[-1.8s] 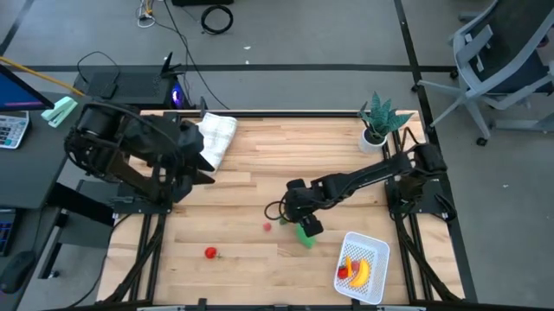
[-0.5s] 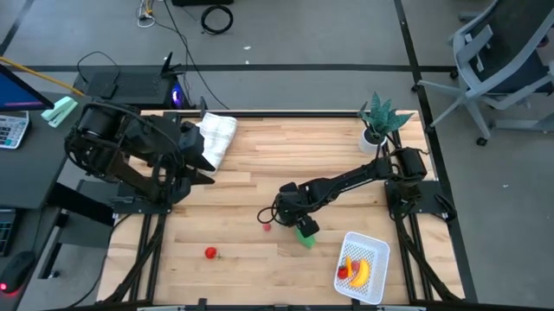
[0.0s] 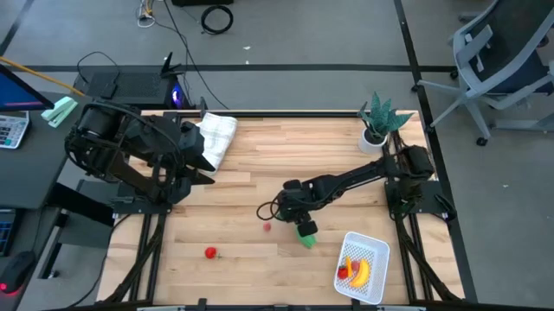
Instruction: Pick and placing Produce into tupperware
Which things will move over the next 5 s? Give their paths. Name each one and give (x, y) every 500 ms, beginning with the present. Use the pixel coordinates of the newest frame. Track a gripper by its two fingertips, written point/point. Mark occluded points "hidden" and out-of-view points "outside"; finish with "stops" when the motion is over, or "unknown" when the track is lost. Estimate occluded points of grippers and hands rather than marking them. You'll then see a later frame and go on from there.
toy pineapple: hidden (319, 217) (364, 259) hidden hidden hidden (360, 251) stops
robot's right gripper: (291, 218)/(289, 209) (316, 220)/(318, 211) (366, 270)/(369, 260) (364, 268)/(369, 258) (359, 257)/(364, 247) (358, 261)/(366, 247) (343, 252)/(351, 241) (312, 230)/(322, 220) (300, 243)/(310, 235) (302, 241)/(313, 230) (302, 241)/(313, 230)

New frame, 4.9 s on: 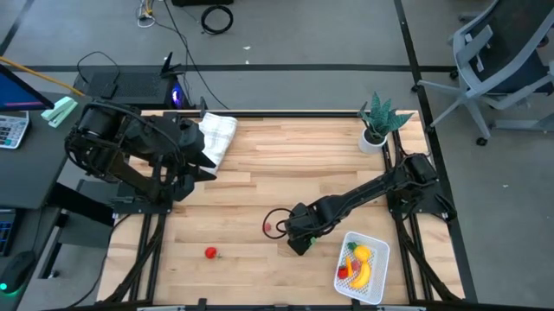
green toy vegetable: (307, 236) (309, 233) (311, 231) (312, 229) hidden hidden hidden hidden (350, 286) stops
robot's left gripper: (214, 167)/(215, 178) (214, 167)/(215, 178) (214, 166)/(215, 178) (214, 166)/(215, 178) (214, 166)/(215, 177) (215, 163)/(216, 175) (215, 164)/(216, 175) (215, 163)/(216, 175) (228, 169)/(230, 179) (250, 210)/(255, 220) (216, 247)/(220, 256)
robot's right gripper: (302, 241)/(312, 229) (302, 242)/(312, 230) (303, 243)/(311, 234) (314, 231)/(324, 224) (363, 270)/(375, 263) (352, 285)/(363, 276) (349, 287)/(361, 276) (349, 281)/(360, 271) (324, 208)/(332, 200) (328, 177)/(337, 167) (327, 171)/(336, 159)

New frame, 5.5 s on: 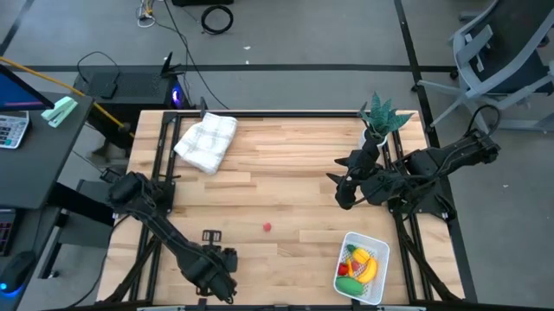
robot's left gripper: (213, 256)/(213, 264) (217, 256)/(217, 264) (222, 255)/(222, 262) (222, 252)/(222, 258) (220, 256)/(220, 262) (220, 256)/(221, 260) (221, 249)/(221, 258) (225, 256)/(225, 268) (218, 253)/(217, 265) (218, 255)/(218, 256) (265, 230)/(265, 231)

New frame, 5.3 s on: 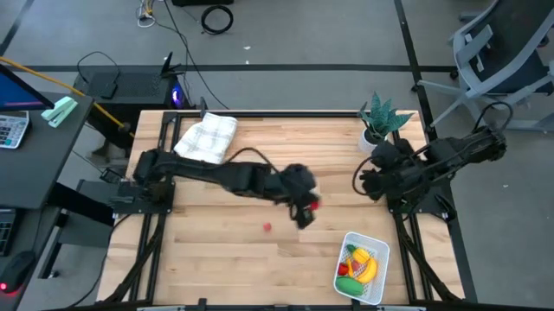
red toy cherry: (313, 205) (331, 227) (348, 250) (351, 253) (362, 264) (357, 265) (350, 261) (349, 256) stops
robot's left gripper: (312, 203)/(312, 203) (356, 239)/(356, 239) (354, 246)/(354, 246) (353, 251)/(353, 251) (365, 262)/(365, 262) (357, 261)/(357, 261) (357, 258)/(357, 261) (364, 242)/(364, 249) (295, 222)/(295, 229) (256, 198)/(259, 203) (241, 176)/(243, 180)
robot's right gripper: (361, 171)/(369, 161) (369, 161)/(376, 151) (368, 160)/(376, 150) (368, 159)/(376, 150) (367, 159)/(376, 150) (367, 160)/(375, 150) (367, 160)/(375, 150) (367, 160)/(375, 150) (341, 185)/(345, 173) (294, 226)/(294, 213) (270, 233)/(271, 223)

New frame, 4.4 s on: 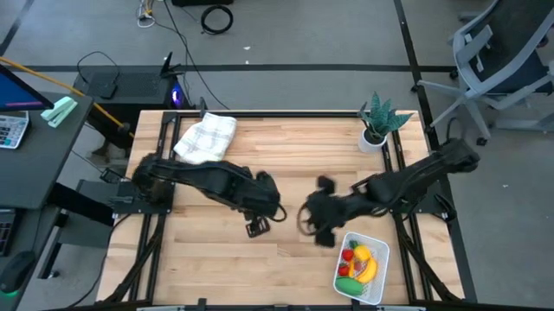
small pink berry: hidden (267, 227) (267, 227) hidden hidden hidden hidden hidden hidden hidden (357, 270)
robot's left gripper: (258, 203)/(260, 208) (242, 180)/(244, 184) (238, 161)/(239, 165) (237, 148)/(238, 152) (237, 147)/(238, 151) (231, 144)/(232, 147) (221, 140)/(222, 141) (218, 139)/(219, 141) (218, 140)/(219, 140) (202, 141)/(202, 141) (108, 116)/(107, 119)
robot's right gripper: (305, 218)/(306, 205) (273, 234)/(274, 224) (266, 229)/(268, 219) (262, 230)/(265, 220) (266, 226)/(266, 225) (308, 212)/(309, 210) (373, 244)/(373, 242) (370, 281)/(370, 280) (365, 280)/(367, 275) (357, 278)/(359, 272) (399, 207)/(390, 195)

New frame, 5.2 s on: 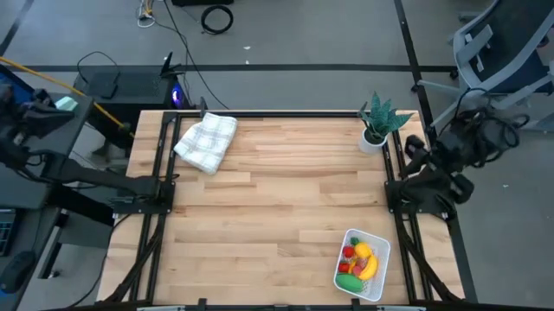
robot's left gripper: (82, 115)/(81, 116) (109, 128)/(109, 129) (134, 137)/(133, 138) (175, 153)/(175, 154) (202, 164)/(201, 165) (214, 172)/(214, 172) stops
robot's right gripper: (406, 189)/(397, 179) (371, 202)/(363, 194) (366, 187)/(360, 179) (362, 183)/(357, 174) (350, 179)/(347, 171) (344, 187)/(341, 181) (340, 194)/(338, 188) stops

